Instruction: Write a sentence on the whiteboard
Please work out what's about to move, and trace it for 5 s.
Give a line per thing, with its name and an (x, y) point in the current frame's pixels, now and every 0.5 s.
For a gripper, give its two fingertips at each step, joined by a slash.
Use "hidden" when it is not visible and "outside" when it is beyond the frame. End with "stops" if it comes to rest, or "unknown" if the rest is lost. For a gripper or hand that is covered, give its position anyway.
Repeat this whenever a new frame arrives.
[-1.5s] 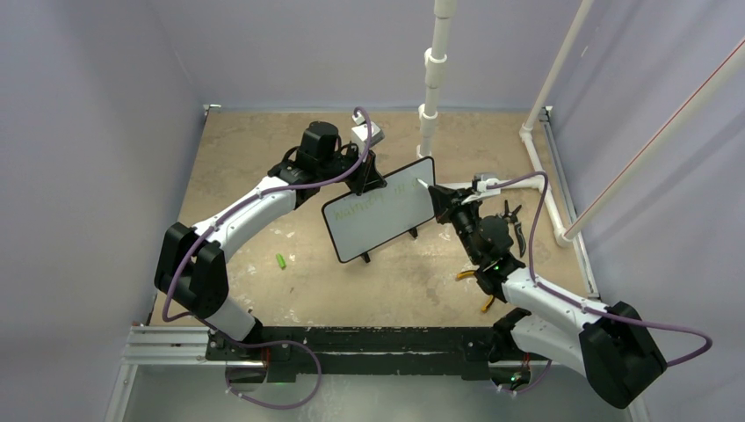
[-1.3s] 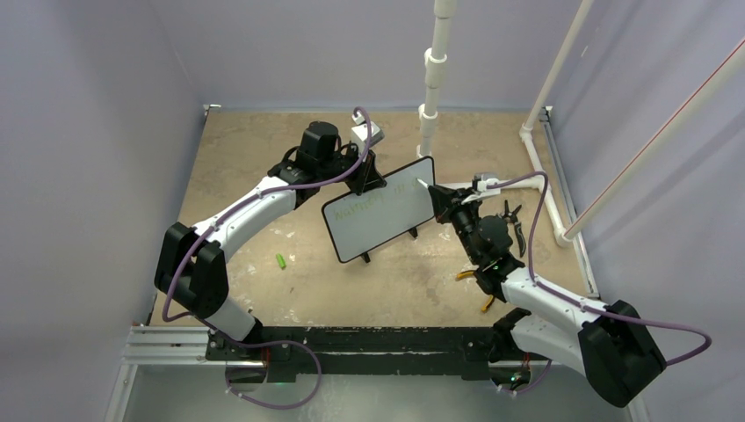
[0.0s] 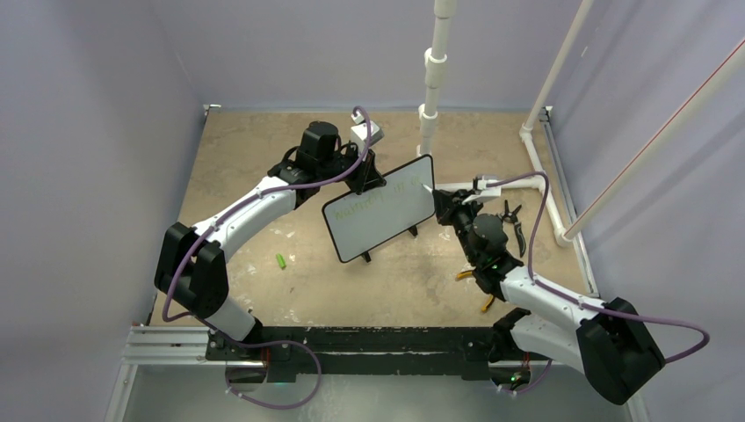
white marker pen: (432, 191) (446, 176) (448, 189) (433, 205) (415, 221) (390, 243) (366, 244) (356, 241) (353, 241) (358, 243) (361, 243)
robot's left gripper: (385, 181)/(386, 182) (386, 181)/(387, 183) (372, 167)/(387, 182) (317, 183)/(339, 194) (318, 217)/(338, 228) (329, 221)/(344, 233) (328, 222)/(338, 229) (332, 227)/(336, 229) stops
robot's right gripper: (437, 189)/(438, 189) (452, 178)/(454, 178) (455, 191)/(457, 191) (439, 202)/(441, 202) (421, 219)/(423, 218) (393, 244)/(394, 243) (370, 241)/(371, 239) (356, 236)/(357, 235) (356, 237)/(357, 236) (362, 245)/(363, 244) (365, 239)/(366, 238)

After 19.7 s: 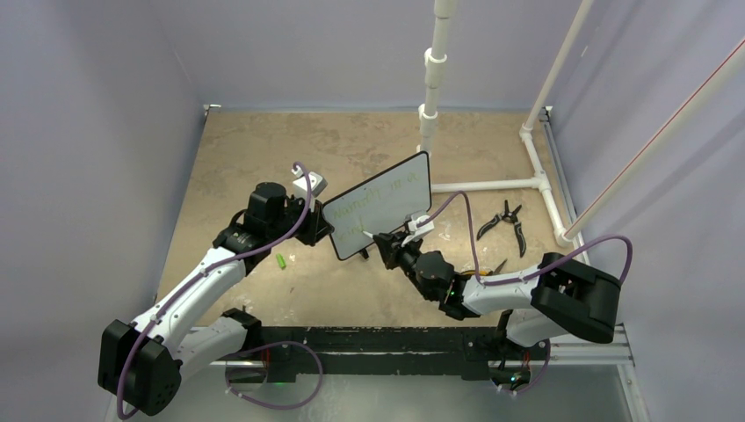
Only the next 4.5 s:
white marker pen: (372, 237) (376, 233) (388, 224) stops
robot's left gripper: (331, 226)/(333, 228) (328, 226)/(332, 228) (316, 207)/(335, 218) (335, 180)/(352, 194) (342, 186)/(357, 200) (345, 190)/(354, 198) stops
robot's right gripper: (376, 234)/(378, 233) (379, 230)/(381, 230) (397, 218)/(399, 218) stops

